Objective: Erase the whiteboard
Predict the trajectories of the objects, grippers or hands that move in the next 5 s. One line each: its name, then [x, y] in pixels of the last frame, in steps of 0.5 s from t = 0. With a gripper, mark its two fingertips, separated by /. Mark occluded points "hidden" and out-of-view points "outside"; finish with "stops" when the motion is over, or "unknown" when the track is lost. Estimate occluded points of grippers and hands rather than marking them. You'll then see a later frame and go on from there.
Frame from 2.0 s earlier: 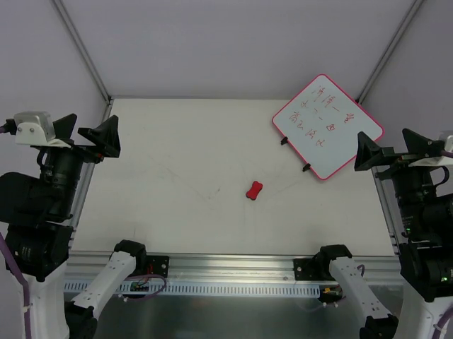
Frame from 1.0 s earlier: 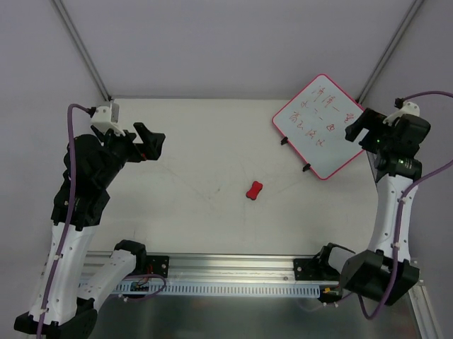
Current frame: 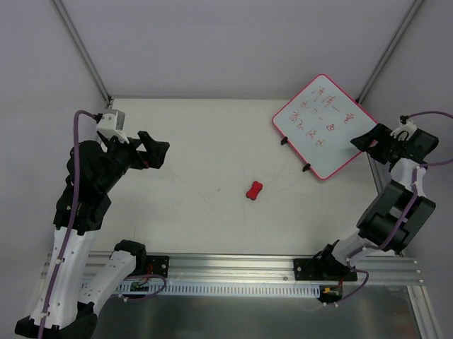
pink-framed whiteboard: [326, 126] [326, 126] [325, 126] [325, 125] [325, 121] [325, 116] [303, 112] [282, 138] stops
robot's left gripper: [142, 139]/[168, 141] [145, 137]/[170, 139] [148, 137]/[173, 139] [149, 137]/[174, 140] [148, 138]/[171, 141] [148, 141]/[171, 145] [153, 145]/[176, 147] [192, 158]/[215, 160] [234, 170]/[255, 177] [246, 181]/[263, 188] [247, 185]/[261, 191]
robot's right gripper: [352, 140]/[365, 149] [350, 139]/[360, 145] [350, 139]/[355, 142] [350, 139]/[352, 140] [351, 131]/[351, 131] [354, 125]/[354, 125] [334, 117]/[334, 117] [308, 149]/[308, 149] stops

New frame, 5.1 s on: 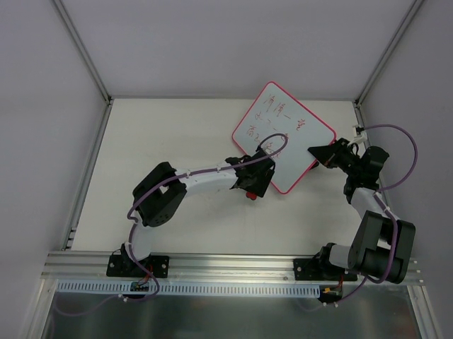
pink-framed whiteboard: [282, 138] [281, 140] [276, 144] [264, 150] [259, 155] [259, 158] [256, 163] [255, 167] [254, 169] stops
red bone-shaped eraser: [254, 190] [254, 190] [256, 177] [261, 146] [271, 134] [273, 139] [264, 136] [270, 143] [269, 145] [249, 134] [239, 131]
robot's left gripper: [248, 185]/[261, 191] [250, 188]/[259, 192] [244, 186]/[249, 188] [252, 145]/[257, 148] [272, 136]/[277, 138] [273, 140]/[278, 143] [251, 126]/[256, 128] [265, 144]/[269, 146] [275, 151]/[280, 153] [248, 134]/[252, 136] [235, 130]/[239, 132]
robot's right gripper: [308, 148]/[309, 148] [308, 149]/[308, 149] [304, 153]/[304, 153] [290, 161]/[290, 161] [285, 165]/[286, 165] [286, 165]/[286, 165] [286, 166]/[286, 166] [285, 172]/[285, 172] stops

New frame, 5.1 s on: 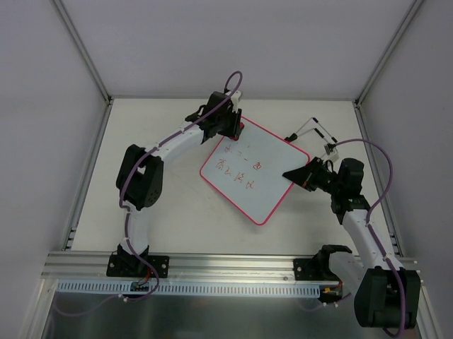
red bone-shaped eraser: [237, 131] [255, 143] [248, 139] [231, 131] [238, 130] [252, 136] [248, 142] [227, 138] [234, 144] [246, 151] [214, 152]
robot's left gripper: [235, 131]/[240, 132] [253, 143]/[257, 145] [245, 138]/[250, 139] [229, 131]/[234, 132] [233, 126]/[237, 128] [257, 138]/[261, 140] [249, 143]/[254, 145] [224, 138]/[228, 138] [246, 149]/[250, 151] [244, 151]/[248, 152] [214, 152]/[218, 152]

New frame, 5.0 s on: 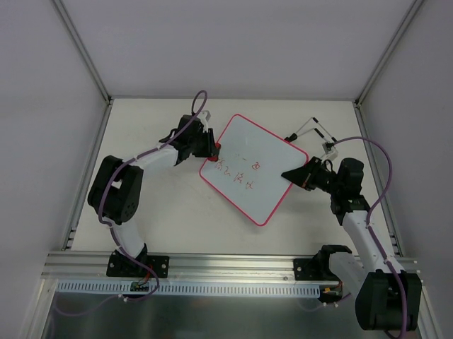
pink-framed whiteboard: [253, 169] [257, 164] [261, 160] stops
red bone-shaped eraser: [214, 152] [242, 158] [263, 161] [245, 150] [243, 150] [260, 166] [224, 152] [239, 159] [257, 167] [252, 168] [235, 163]
robot's left gripper: [214, 152]/[218, 152] [245, 157]/[249, 158] [270, 167]/[274, 169] [233, 146]/[237, 147] [242, 150]/[246, 151] [263, 168]/[268, 170] [223, 152]/[227, 152] [221, 152]/[225, 152] [260, 171]/[265, 173] [238, 163]/[242, 163] [235, 164]/[240, 164]

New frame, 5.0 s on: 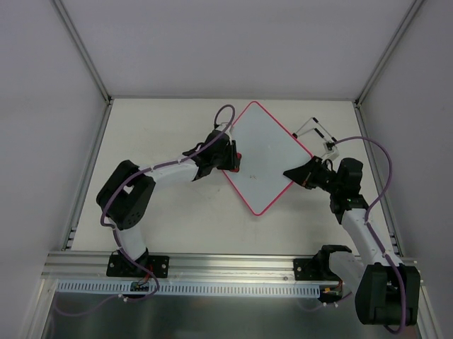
pink-framed whiteboard: [260, 157] [265, 153] [262, 156] [259, 159] [258, 161] [253, 164] [253, 158] [257, 146] [292, 117] [325, 101] [336, 108]
red bone-shaped eraser: [235, 162] [267, 182] [255, 169] [252, 158] [266, 175] [234, 189] [198, 184] [184, 181] stops
robot's left gripper: [235, 164]/[240, 164] [268, 184]/[273, 186] [246, 164]/[250, 165] [242, 153]/[246, 154] [278, 176]/[282, 178] [229, 187]/[233, 189] [183, 178]/[187, 177] [176, 184]/[192, 179] [167, 167]/[190, 162] [140, 176]/[165, 172] [137, 179]/[163, 175]
robot's right gripper: [283, 172]/[283, 172] [286, 170]/[286, 170] [283, 172]/[283, 172] [282, 173]/[282, 173] [282, 175]/[283, 175] [280, 177]/[280, 177] [280, 171]/[280, 171] [285, 163]/[285, 163] [317, 131]/[317, 131] [353, 121]/[353, 121] [362, 129]/[362, 129]

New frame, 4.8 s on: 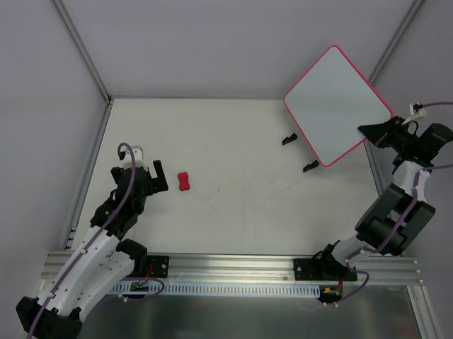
pink-framed whiteboard: [336, 106] [335, 111] [332, 118] [327, 125] [326, 129] [330, 133] [330, 137] stops
robot's left gripper: [135, 177]/[161, 173] [138, 180]/[163, 176] [139, 179]/[164, 176] [139, 178]/[164, 175] [138, 177]/[164, 174] [137, 176]/[163, 173] [136, 175]/[162, 172] [136, 175]/[162, 171] [137, 175]/[163, 172] [140, 171]/[166, 169] [111, 129]/[143, 127]
robot's right gripper: [359, 126]/[359, 126] [360, 130]/[360, 130] [356, 136]/[356, 136] [352, 142]/[353, 142] [347, 152]/[348, 152] [347, 156]/[347, 157] [344, 162]/[346, 163] [338, 166]/[345, 172] [344, 165]/[361, 177] [359, 156]/[387, 170] [378, 120]/[417, 131]

